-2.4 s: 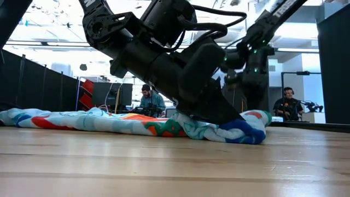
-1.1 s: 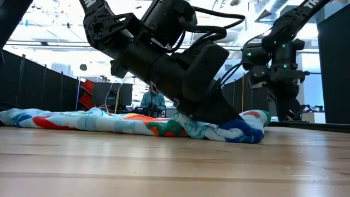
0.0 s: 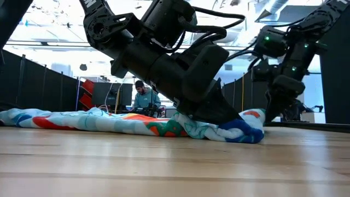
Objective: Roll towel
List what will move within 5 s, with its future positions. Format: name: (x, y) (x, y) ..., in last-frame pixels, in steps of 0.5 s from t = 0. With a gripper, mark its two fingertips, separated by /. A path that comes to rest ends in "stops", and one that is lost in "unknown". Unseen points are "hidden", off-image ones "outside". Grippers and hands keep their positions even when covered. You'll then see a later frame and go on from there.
colorful patterned towel: (143, 124) (142, 123) (141, 123) (140, 123) (140, 123) (141, 123) (144, 124) (149, 124) (150, 124) stops
left gripper: (246, 124)/(238, 123) (243, 124)/(235, 122) (240, 124)/(231, 122) (231, 125)/(221, 122) (223, 125)/(211, 122) (218, 125)/(206, 123) (217, 125)/(205, 123) (218, 124)/(205, 122) (218, 123)/(205, 121) (218, 123)/(205, 121) (213, 124)/(201, 121)
right gripper: (265, 125)/(267, 123) (253, 116)/(256, 114) (242, 107)/(244, 106) (234, 111)/(238, 110) (227, 115)/(231, 114) (230, 106)/(234, 105) (247, 115)/(251, 114) (264, 121)/(267, 120) (244, 109)/(248, 108) (235, 118)/(239, 117) (250, 117)/(254, 115)

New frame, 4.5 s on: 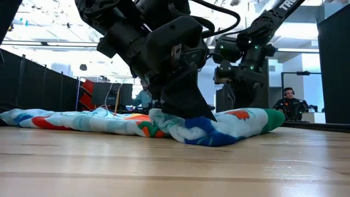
left gripper: (218, 123)/(205, 121) (213, 124)/(201, 121) (210, 126)/(196, 122) (208, 127)/(191, 122) (208, 118)/(183, 114) (211, 91)/(167, 93) (214, 103)/(185, 103) (217, 114)/(202, 114) (228, 114)/(211, 114) (221, 118)/(214, 117) (221, 118)/(215, 117)
right gripper: (235, 118)/(239, 117) (250, 117)/(254, 115) (263, 120)/(264, 119) (276, 124)/(274, 122) (281, 129)/(274, 126) (275, 137)/(259, 133) (271, 137)/(260, 133) (267, 137)/(260, 133) (265, 136)/(260, 133) (270, 118)/(268, 115) (276, 113)/(273, 110)

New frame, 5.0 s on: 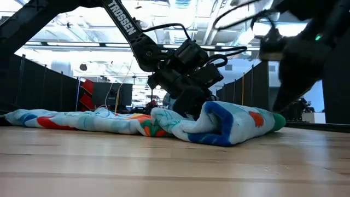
colorful patterned towel: (155, 123) (155, 123) (152, 123) (148, 121) stops
left gripper: (221, 118)/(215, 117) (221, 118)/(215, 117) (221, 118)/(215, 117) (221, 118)/(215, 117) (221, 118)/(215, 117) (221, 118)/(214, 117) (218, 118)/(212, 117) (220, 112)/(215, 111) (220, 112)/(213, 111) (204, 119)/(197, 118) (199, 121)/(192, 119)
right gripper: (276, 113)/(273, 110) (283, 135)/(276, 130) (258, 120)/(255, 117) (245, 117)/(242, 113) (234, 110)/(232, 106) (229, 110)/(226, 106) (231, 120)/(229, 116) (232, 124)/(230, 120) (232, 124)/(229, 120) (235, 115)/(232, 112) (243, 93)/(239, 91)

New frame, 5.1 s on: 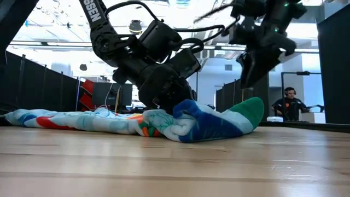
right gripper: (244, 89)/(241, 87) (257, 113)/(241, 108) (266, 121)/(253, 117) (253, 114)/(248, 111) (258, 112)/(250, 109) (261, 102)/(256, 101) (260, 98)/(257, 96) (246, 109)/(243, 107) (240, 122)/(237, 119) stops

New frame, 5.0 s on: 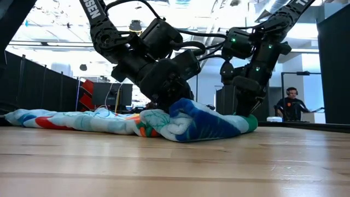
left gripper: (193, 121)/(186, 119) (193, 121)/(186, 119) (195, 121)/(188, 119) (197, 121)/(189, 119) (199, 121)/(190, 119) (203, 121)/(191, 119) stops
right gripper: (240, 122)/(237, 119) (240, 122)/(237, 119) (242, 121)/(239, 119) (245, 121)/(242, 118) (251, 113)/(249, 111) (259, 86)/(257, 84) (243, 87)/(241, 85) (254, 101)/(251, 99) (248, 107)/(246, 104) (251, 98)/(248, 96) (247, 98)/(245, 96)

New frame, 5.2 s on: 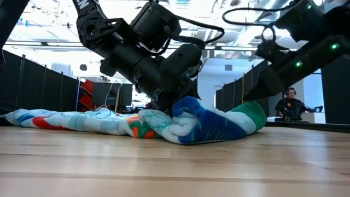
colorful patterned towel: (148, 122) (148, 122) (148, 122) (148, 123) (148, 123) (148, 123) (148, 123) (148, 122) (149, 121) (153, 122) (155, 122)
left gripper: (202, 121)/(191, 119) (202, 121)/(191, 119) (202, 121)/(191, 119) (203, 121)/(191, 119) (203, 121)/(191, 119) (203, 121)/(192, 119) (215, 100)/(208, 98) (224, 113)/(226, 109) (241, 119)/(240, 115) (261, 122)/(257, 118) (264, 127)/(260, 122)
right gripper: (244, 101)/(242, 99) (240, 92)/(239, 90) (238, 113)/(236, 111) (239, 120)/(236, 117) (235, 115)/(233, 112) (232, 117)/(230, 114) (232, 120)/(230, 117) (232, 120)/(230, 117) (247, 108)/(244, 105) (272, 113)/(269, 110) (279, 120)/(275, 117)

